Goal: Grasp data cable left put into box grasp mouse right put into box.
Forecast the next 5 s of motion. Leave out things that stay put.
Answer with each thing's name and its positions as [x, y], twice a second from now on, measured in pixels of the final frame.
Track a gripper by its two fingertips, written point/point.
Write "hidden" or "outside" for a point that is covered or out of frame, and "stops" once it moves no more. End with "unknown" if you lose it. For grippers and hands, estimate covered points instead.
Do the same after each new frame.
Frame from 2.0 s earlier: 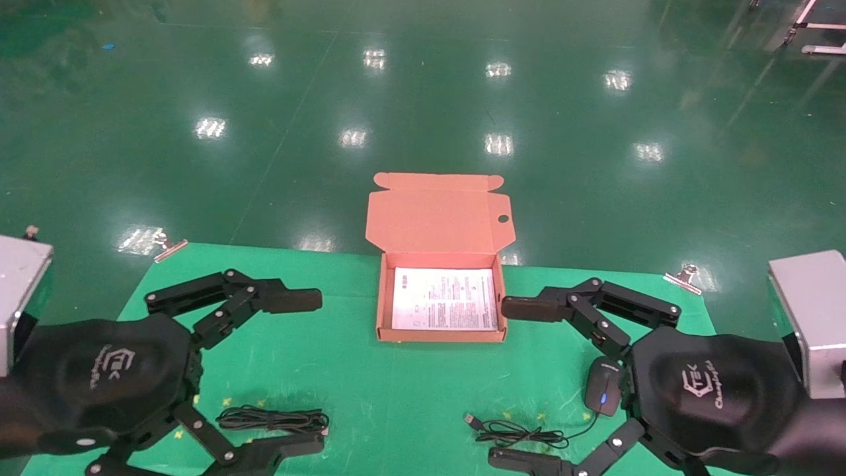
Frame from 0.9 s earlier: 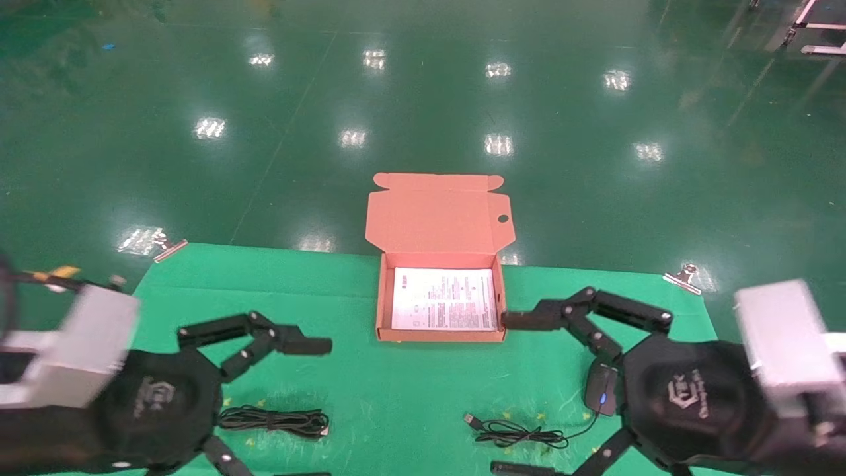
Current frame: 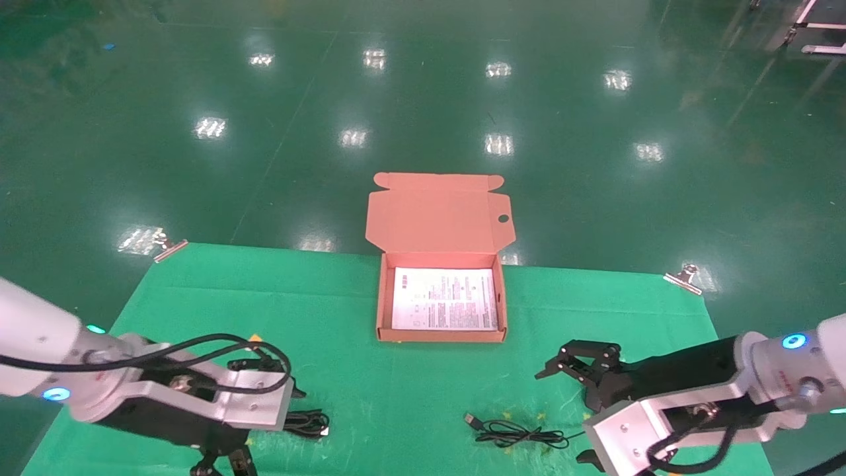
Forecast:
black coiled data cable: [274, 420] [274, 420] [274, 420] [274, 420] [274, 420] [274, 420] [274, 420] [274, 417] [274, 415] [263, 331] [300, 223]
black wired mouse: [604, 386] [604, 386] [604, 386] [604, 386] [604, 386] [604, 386] [603, 385] [601, 381] [599, 378] [591, 325] [504, 204]
robot's left gripper: outside/[300, 416] [264, 469]/[279, 407] [271, 456]/[278, 399] [276, 449]/[278, 397] [270, 450]/[272, 399] [269, 448]/[271, 400] [272, 443]/[273, 406] [274, 434]/[274, 417] [273, 426]/[273, 418] [261, 362]/[262, 355] [288, 243]/[288, 235]
robot's right gripper: [576, 457]/[543, 391] [572, 452]/[543, 394] [546, 455]/[528, 397] [537, 449]/[522, 394] [545, 453]/[528, 400] [547, 452]/[531, 402] [542, 446]/[530, 408] [536, 436]/[531, 418] [538, 415]/[537, 409] [557, 309]/[557, 306] [502, 157]/[502, 152]

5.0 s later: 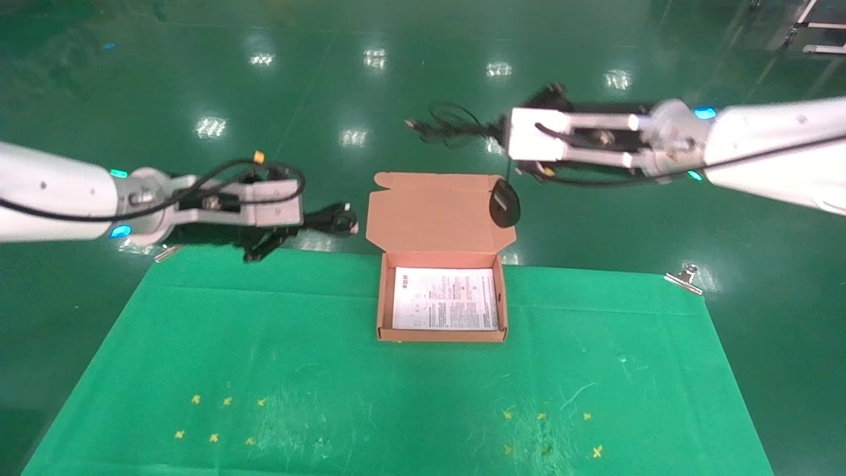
black coiled data cable: [300, 223] [291, 228] [282, 232] [273, 236] [264, 242] [258, 245] [268, 245] [320, 247] [372, 250] [419, 257] [443, 277]
black wired mouse: [504, 204] [479, 209] [455, 214] [431, 226] [410, 266] [404, 299] [418, 317] [421, 318] stops
robot's left gripper: [288, 243]/[288, 235] [304, 180]/[303, 172] [298, 204]/[297, 197] [269, 240]/[268, 233] [247, 255]/[246, 248] [247, 255]/[246, 248] [247, 256]/[246, 249] [275, 258]/[274, 251] [354, 255]/[354, 249] [408, 260]/[408, 254] [430, 279]/[431, 273]
robot's right gripper: [502, 157]/[502, 152] [458, 103]/[458, 99] [456, 124]/[456, 120] [434, 160]/[434, 156] [402, 203]/[403, 199] [409, 255]/[410, 251] [421, 277]/[422, 272] [441, 262]/[445, 247] [508, 237]/[517, 204] [574, 239]/[587, 192] [590, 246]/[603, 193]

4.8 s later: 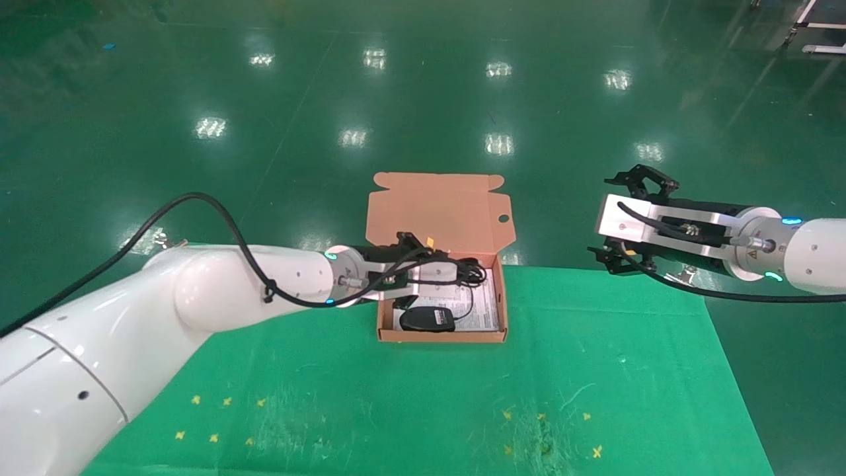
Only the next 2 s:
black coiled data cable: [440, 274] [447, 282] [445, 285] [443, 288] [442, 291]
robot's left gripper: [425, 272]/[425, 266] [434, 282]/[435, 276] [430, 279]/[432, 268] [404, 223]/[404, 192] [401, 262]/[393, 214]
robot's right gripper: [589, 245]/[602, 193] [590, 247]/[603, 194] [591, 245]/[604, 192] [596, 199]/[610, 141] [575, 240]/[591, 184]

